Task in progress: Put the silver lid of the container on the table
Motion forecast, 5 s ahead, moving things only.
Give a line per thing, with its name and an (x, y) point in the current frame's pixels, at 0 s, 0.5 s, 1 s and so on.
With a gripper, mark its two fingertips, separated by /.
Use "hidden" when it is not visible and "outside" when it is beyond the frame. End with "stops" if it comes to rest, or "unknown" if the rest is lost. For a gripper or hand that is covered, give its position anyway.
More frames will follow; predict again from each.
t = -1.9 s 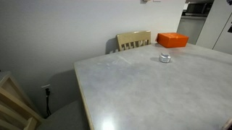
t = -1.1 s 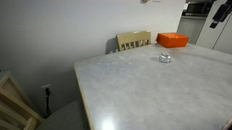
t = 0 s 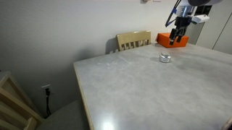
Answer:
silver lid: (165, 55) (165, 55) (165, 55) (165, 55) (165, 55) (165, 55) (167, 56) stops
small silver container: (165, 58) (165, 58) (165, 58) (165, 58) (165, 58) (165, 58) (166, 60) (169, 61) stops
gripper: (178, 42)/(172, 45) (175, 46)/(169, 48) (175, 46)/(169, 48) (174, 49)/(168, 52) (170, 53)/(164, 56) (167, 53)/(161, 55) (165, 55)/(162, 56) (164, 56)/(163, 57) (170, 53)/(163, 56) (174, 55)/(165, 58) (176, 57)/(167, 60)

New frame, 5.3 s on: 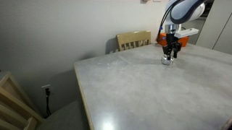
silver lid: (168, 57) (167, 57) (167, 57) (167, 57) (167, 57) (167, 57) (167, 56) (167, 56) (166, 55) (162, 56) (159, 57)
gripper: (175, 58)/(169, 60) (175, 59)/(171, 61) (177, 57)/(169, 60) (176, 53)/(168, 56) (175, 52)/(167, 56) (173, 53)/(166, 57) (171, 55)/(167, 58) (171, 55)/(167, 58) (169, 52)/(165, 56) (164, 56)/(161, 60) (163, 56)/(161, 60)

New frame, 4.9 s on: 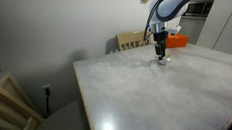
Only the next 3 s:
silver lid: (159, 57) (158, 58) (156, 58) (150, 65) stops
gripper: (163, 56)/(161, 60) (162, 56)/(160, 61) (160, 54)/(157, 60) (154, 63)/(151, 68) (151, 65)/(149, 70) (154, 63)/(152, 69) (158, 60)/(156, 65)

